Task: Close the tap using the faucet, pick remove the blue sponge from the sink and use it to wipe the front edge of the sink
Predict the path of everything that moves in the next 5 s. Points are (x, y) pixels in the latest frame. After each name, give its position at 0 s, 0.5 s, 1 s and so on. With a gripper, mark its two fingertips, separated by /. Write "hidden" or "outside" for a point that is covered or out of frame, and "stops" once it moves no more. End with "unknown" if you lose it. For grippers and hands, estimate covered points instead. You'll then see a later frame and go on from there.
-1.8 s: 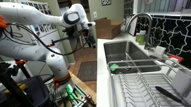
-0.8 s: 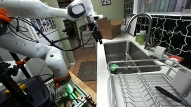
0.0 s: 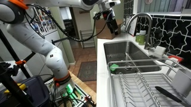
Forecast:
gripper: (117, 35)/(113, 34) (130, 35)/(127, 33) (147, 35)/(143, 33) (149, 35)/(144, 33) (155, 38)/(149, 34) (155, 38)/(148, 32) (154, 40)/(146, 35) (155, 40)/(147, 36) (153, 41)/(149, 39) (154, 41)/(151, 40) (154, 41)/(151, 40)

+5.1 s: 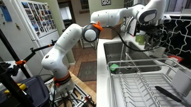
gripper: (154, 41)/(151, 40) (154, 41)/(151, 40) (154, 40)/(151, 39) (154, 40)/(151, 39) (153, 39)/(151, 38) (153, 39)/(150, 38) (153, 39)/(150, 38) (148, 34)/(144, 33) (144, 30)/(136, 27) (147, 30)/(138, 28) (147, 32)/(139, 29)

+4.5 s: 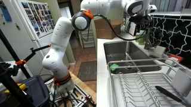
gripper: (147, 30)/(138, 28) (147, 32)/(139, 29) (138, 41)/(132, 36) (127, 48)/(122, 43) (123, 49)/(118, 45) (123, 49)/(118, 45) (122, 54)/(118, 50) (116, 59)/(114, 54) (113, 61)/(112, 57) (114, 62)/(112, 58) (113, 65)/(113, 61)

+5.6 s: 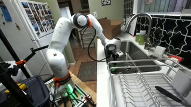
green sponge: (114, 67) (114, 67) (114, 68) (114, 68) (113, 68) (112, 65) (112, 64) (113, 63) (114, 57) (112, 52) (106, 51)
gripper: (114, 66)/(114, 62) (115, 67)/(115, 63) (116, 68)/(116, 63) (116, 68)/(116, 66) (115, 66)/(115, 66) (114, 63)/(114, 63) (115, 61)/(115, 61) (115, 60)/(115, 60) (117, 55)/(117, 54) (115, 49)/(115, 49) (109, 48)/(109, 48)

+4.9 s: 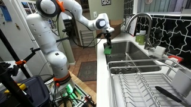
green sponge: (108, 50) (103, 53) (102, 54) (102, 56) (102, 56) (102, 56) (102, 56) (103, 56) (102, 55) (103, 53) (103, 51)
gripper: (111, 48)/(111, 48) (106, 51)/(106, 50) (105, 53)/(105, 52) (105, 53)/(106, 51) (106, 53)/(106, 50) (106, 54)/(105, 53) (104, 54)/(104, 54) (103, 55)/(103, 55) (102, 54)/(102, 54) (103, 52)/(103, 51) (103, 50)/(103, 49)

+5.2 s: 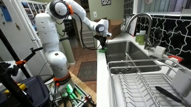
green sponge: (103, 50) (103, 51) (103, 52) (102, 55) (102, 58) (102, 60) (101, 59) (101, 57) (102, 54) stops
gripper: (103, 49)/(103, 49) (103, 50)/(103, 50) (103, 52)/(103, 52) (103, 54)/(103, 54) (103, 58)/(103, 57) (102, 59)/(102, 59) (101, 58)/(101, 58) (102, 56)/(101, 56) (102, 54)/(102, 53) stops

